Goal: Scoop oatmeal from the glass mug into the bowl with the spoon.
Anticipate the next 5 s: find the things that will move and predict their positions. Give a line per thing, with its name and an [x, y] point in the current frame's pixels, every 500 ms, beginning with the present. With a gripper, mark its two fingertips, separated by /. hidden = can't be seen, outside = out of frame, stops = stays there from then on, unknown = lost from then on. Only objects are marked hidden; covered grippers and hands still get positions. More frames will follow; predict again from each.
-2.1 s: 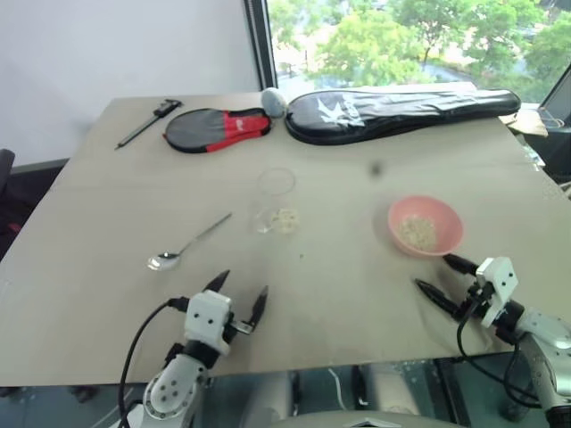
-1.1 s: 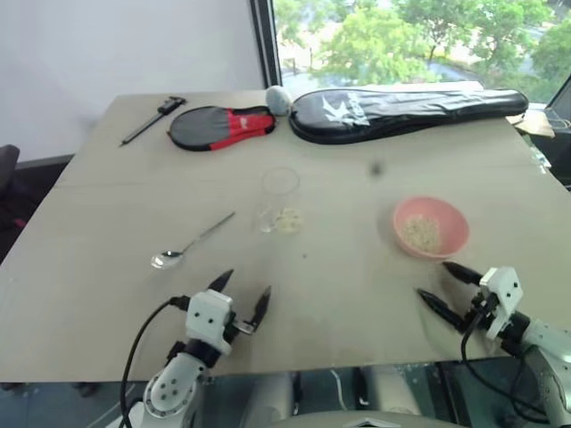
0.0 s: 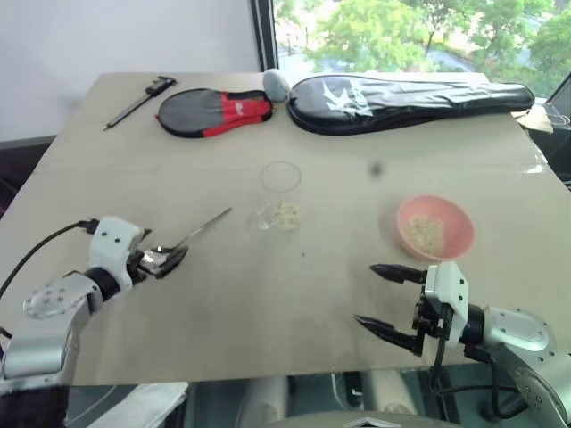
metal spoon: [186, 238] [192, 239] [190, 236] [170, 182] [229, 176] [287, 169] [315, 168] [325, 164] [351, 145] [387, 125] [392, 130]
left gripper: [152, 230]/[188, 247] [176, 229]/[196, 246] [188, 239]/[191, 243] [164, 194]/[168, 198] [221, 186]/[224, 190] [277, 178]/[281, 182] [305, 178]/[308, 183] [292, 165]/[305, 177] [259, 163]/[286, 182] [248, 208]/[273, 219] [250, 198]/[275, 207]
right gripper: [369, 267]/[353, 316] [368, 263]/[351, 311] [368, 256]/[351, 302] [371, 223]/[352, 264] [348, 181]/[336, 206] [326, 140]/[320, 149] [317, 123]/[314, 127] [335, 114]/[332, 118] [372, 93]/[369, 97] [417, 77]/[414, 82] [421, 86]/[419, 92]

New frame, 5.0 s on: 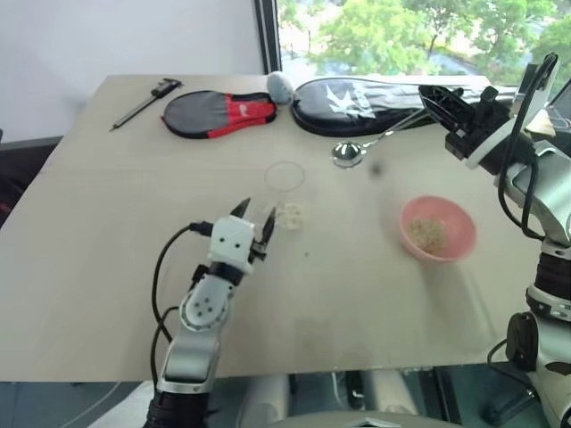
metal spoon: [392, 130] [393, 128] [377, 123] [358, 142] [348, 158] [338, 173] [340, 175] [364, 172] [389, 169] [409, 167] [410, 167]
glass mug: [285, 197] [289, 222] [287, 195] [310, 184] [325, 176] [326, 177] [326, 177] [338, 187] [350, 197] [359, 205] [357, 208]
left gripper: [250, 198]/[275, 207] [258, 196]/[263, 199] [278, 159]/[283, 163] [301, 147]/[304, 152] [309, 137]/[313, 142] [311, 137]/[314, 142] [313, 138]/[317, 144] [324, 149]/[328, 154] [335, 159]/[339, 164] [345, 168]/[348, 172] [345, 169]/[349, 174]
right gripper: [421, 86]/[419, 92] [424, 84]/[421, 90] [405, 72]/[402, 78] [371, 97]/[368, 101] [354, 119]/[350, 125] [343, 138]/[339, 143] [355, 139]/[352, 142] [383, 136]/[381, 140] [412, 133]/[409, 137] [434, 130]/[432, 135] [434, 128]/[432, 132]

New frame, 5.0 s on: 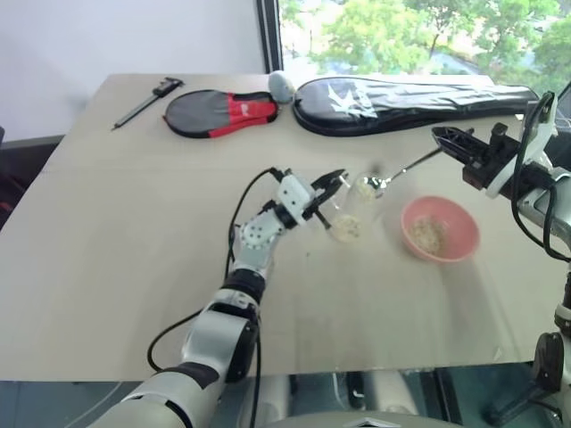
metal spoon: [410, 167] [415, 167] [420, 171] [440, 168] [459, 168] [457, 175] [476, 181] [505, 193] [491, 204] [475, 187] [468, 151]
glass mug: [357, 208] [358, 208] [360, 207] [371, 207] [375, 208] [385, 206] [392, 207] [382, 206] [368, 208] [353, 207] [347, 208]
left gripper: [345, 169]/[349, 174] [347, 170]/[350, 174] [350, 167]/[354, 173] [359, 168]/[363, 173] [363, 170]/[367, 175] [373, 168]/[376, 172] [378, 169]/[381, 174] [372, 168]/[375, 172] [356, 170]/[359, 176] [338, 171]/[342, 176] [331, 172]/[336, 177]
right gripper: [434, 128]/[432, 132] [440, 127]/[438, 132] [443, 133]/[440, 138] [467, 131]/[464, 137] [491, 134]/[488, 141] [492, 141]/[490, 147] [516, 148]/[514, 155] [546, 164]/[544, 171] [514, 172]/[511, 176] [487, 149]/[483, 153] [495, 107]/[492, 112]

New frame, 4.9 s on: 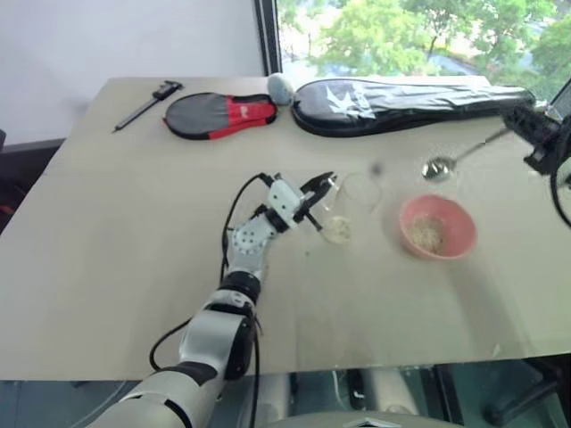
metal spoon: [479, 146] [425, 169] [371, 192] [339, 206] [339, 207] [339, 207] [343, 216] [344, 216] [343, 218] stops
glass mug: [349, 208] [341, 208] [332, 208] [327, 209] [327, 210] [327, 210] [335, 214] [336, 216] [334, 219] stops
left gripper: [333, 172]/[337, 177] [325, 173]/[329, 177] [316, 173]/[320, 178] [311, 174]/[315, 179] [311, 175]/[314, 180] [310, 176]/[314, 180] [300, 167]/[321, 194] [297, 167]/[322, 200] [288, 180]/[312, 212] [270, 196]/[298, 225] [252, 211]/[284, 237]
right gripper: [504, 107]/[501, 111] [460, 109]/[457, 113] [416, 111]/[413, 115] [391, 112]/[387, 116] [394, 111]/[391, 115] [393, 111]/[390, 116] [394, 111]/[391, 115] [396, 110]/[393, 114] [401, 112]/[397, 116] [407, 114]/[404, 119] [415, 119]/[412, 124]

